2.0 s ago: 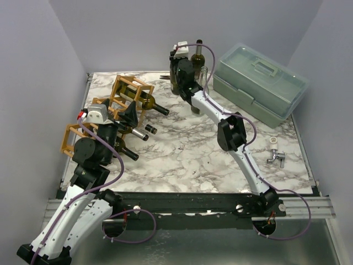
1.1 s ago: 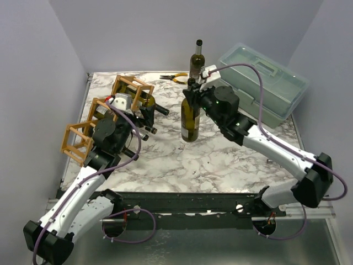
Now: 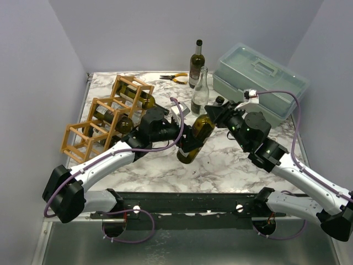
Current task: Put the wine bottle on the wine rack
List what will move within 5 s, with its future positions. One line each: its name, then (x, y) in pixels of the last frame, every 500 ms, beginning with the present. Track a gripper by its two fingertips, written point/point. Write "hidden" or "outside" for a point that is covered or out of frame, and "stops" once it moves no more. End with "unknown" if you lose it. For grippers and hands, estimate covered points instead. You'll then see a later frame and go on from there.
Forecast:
olive green wine bottle: (196, 136) (194, 136) (189, 134) (179, 141) (185, 150) (186, 154) (185, 157) (185, 164) (184, 169) (164, 161) (136, 168)
robot's left gripper: (193, 131)/(203, 143) (193, 132)/(203, 145) (189, 130)/(198, 143) (177, 135)/(185, 150) (184, 145)/(189, 160) (187, 151)/(191, 166) (186, 155)/(189, 169) (185, 155)/(189, 170) (176, 128)/(184, 151) (137, 93)/(160, 110) (121, 82)/(150, 94)
robot's right gripper: (207, 106)/(211, 106) (206, 106)/(211, 107) (205, 108)/(211, 108) (204, 136)/(219, 119) (217, 155)/(218, 133) (213, 158)/(208, 140) (210, 147)/(208, 142) (210, 151)/(208, 145) (210, 165)/(209, 159) (189, 171)/(189, 165) (160, 184)/(162, 179)

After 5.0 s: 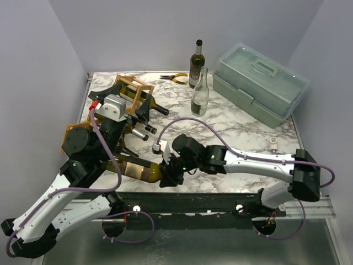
olive green wine bottle: (136, 168) (123, 165) (116, 161) (111, 159) (101, 154) (92, 150) (88, 148) (86, 146) stops
robot's left gripper: (122, 82)/(150, 94) (111, 86)/(141, 96) (105, 88)/(135, 98) (103, 89)/(133, 99) (96, 90)/(127, 98) (95, 91)/(126, 98) (95, 91)/(126, 99) (95, 92)/(126, 99) (91, 93)/(122, 100) (94, 93)/(124, 97) (117, 92)/(143, 99)
robot's right gripper: (160, 184)/(162, 179) (143, 186)/(146, 182) (137, 183)/(141, 179) (132, 180)/(136, 177) (121, 175)/(125, 172) (113, 172)/(117, 168) (109, 168)/(114, 165) (104, 165)/(111, 160) (109, 164)/(122, 154) (136, 152)/(150, 139) (186, 98)/(205, 97)

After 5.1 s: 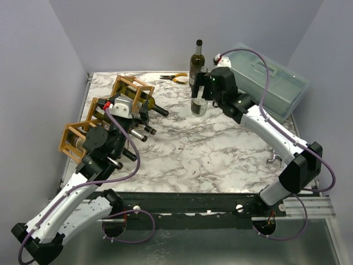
clear glass bottle: (200, 96) (200, 96) (202, 99) (207, 109) (208, 124) (206, 131) (201, 139) (196, 144) (198, 148) (199, 150) (200, 153)
robot's left gripper: (121, 92)/(147, 99) (130, 93)/(154, 101) (132, 93)/(156, 102) (147, 96)/(169, 106) (180, 113)/(196, 125) (196, 125)/(208, 141) (197, 133)/(207, 150) (191, 131)/(200, 148) (191, 144)/(197, 162) (193, 147)/(199, 165) (196, 152)/(201, 169)
robot's right gripper: (193, 88)/(212, 89) (194, 71)/(212, 72) (201, 76)/(206, 76) (208, 89)/(215, 89) (217, 101)/(223, 102) (217, 108)/(222, 109) (214, 112)/(219, 114) (214, 113)/(228, 113) (229, 134)/(247, 116) (236, 150)/(240, 129) (230, 150)/(227, 133)

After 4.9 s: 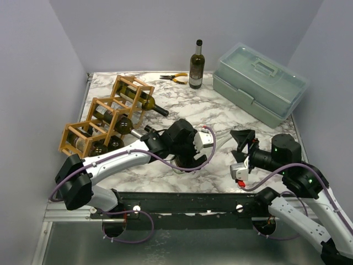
clear glass bottle: (200, 152) (201, 157) (200, 160) (203, 167) (203, 157) (205, 124) (189, 97) (152, 84) (119, 82) (120, 91) (119, 95)
robot's left gripper: (196, 150)/(201, 168) (198, 156)/(202, 173) (196, 160)/(200, 176) (203, 143)/(208, 164) (179, 112)/(194, 132) (135, 96)/(159, 105) (113, 95)/(140, 99) (83, 97)/(111, 94) (81, 99)/(109, 95) (85, 98)/(113, 95) (86, 97)/(114, 94)
robot's right gripper: (231, 151)/(230, 132) (228, 146)/(221, 133) (224, 141)/(221, 136) (230, 156)/(227, 151) (233, 159)/(233, 151) (231, 147)/(236, 141) (208, 122)/(215, 118) (170, 112)/(175, 107) (137, 107)/(142, 102) (139, 116)/(145, 112) (139, 118)/(144, 113)

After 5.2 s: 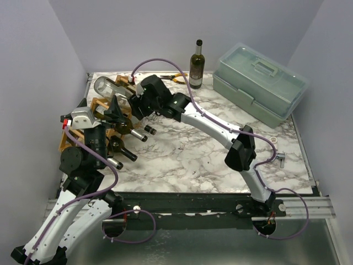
dark green wine bottle: (197, 67) (197, 67) (197, 67) (197, 67) (197, 67) (197, 67) (194, 71) (192, 95) (192, 123) (196, 139) (197, 141)
robot's left gripper: (86, 97)/(114, 94) (87, 97)/(115, 94) (91, 97)/(118, 94) (94, 96)/(121, 94) (98, 95)/(124, 93) (101, 95)/(127, 93) (103, 95)/(129, 93) (120, 92)/(144, 92) (166, 113)/(179, 113) (184, 144)/(194, 144) (185, 152)/(195, 153)
robot's right gripper: (132, 114)/(141, 107) (132, 100)/(147, 89) (156, 76)/(177, 70) (184, 58)/(204, 57) (190, 60)/(208, 59) (188, 63)/(205, 61) (189, 68)/(201, 65) (191, 87)/(202, 80) (186, 133)/(191, 119) (191, 146)/(193, 132) (192, 149)/(193, 135)

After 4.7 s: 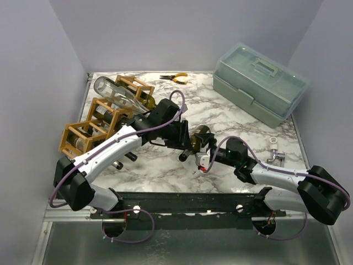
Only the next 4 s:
dark green wine bottle: (196, 140) (198, 141) (201, 120) (166, 67) (99, 68) (86, 95) (89, 117) (91, 120) (92, 122)
robot's left gripper: (186, 148)/(192, 148) (188, 156)/(191, 156) (190, 141)/(195, 143) (164, 90)/(170, 92) (102, 99)/(109, 97) (106, 127)/(111, 123) (106, 140)/(110, 136) (110, 135)/(113, 131) (112, 143)/(124, 128)
robot's right gripper: (192, 149)/(193, 135) (192, 149)/(193, 136) (193, 140)/(201, 123) (199, 132)/(214, 117) (200, 128)/(217, 113) (199, 126)/(217, 112) (200, 121)/(220, 106) (206, 115)/(228, 105) (232, 100)/(252, 100)

